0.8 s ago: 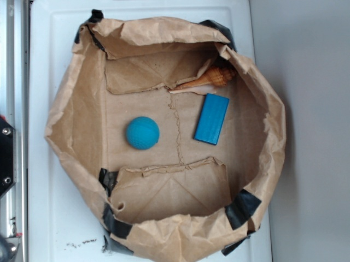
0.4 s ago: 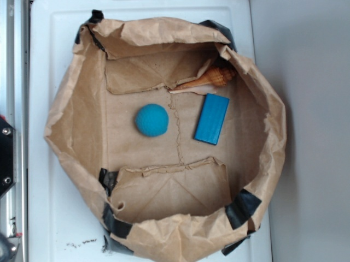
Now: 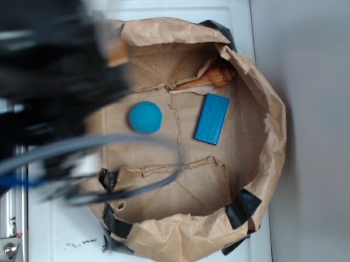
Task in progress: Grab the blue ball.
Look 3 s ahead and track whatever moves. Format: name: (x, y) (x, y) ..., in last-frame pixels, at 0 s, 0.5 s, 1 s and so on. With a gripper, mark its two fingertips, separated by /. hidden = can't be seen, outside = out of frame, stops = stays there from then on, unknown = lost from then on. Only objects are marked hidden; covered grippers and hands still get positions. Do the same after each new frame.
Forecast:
black robot gripper: (52, 74)/(107, 87) (94, 77)/(146, 90) (135, 80)/(185, 93) (155, 81)/(202, 94) (162, 86)/(206, 98) (168, 100)/(211, 111) (172, 108)/(214, 118)

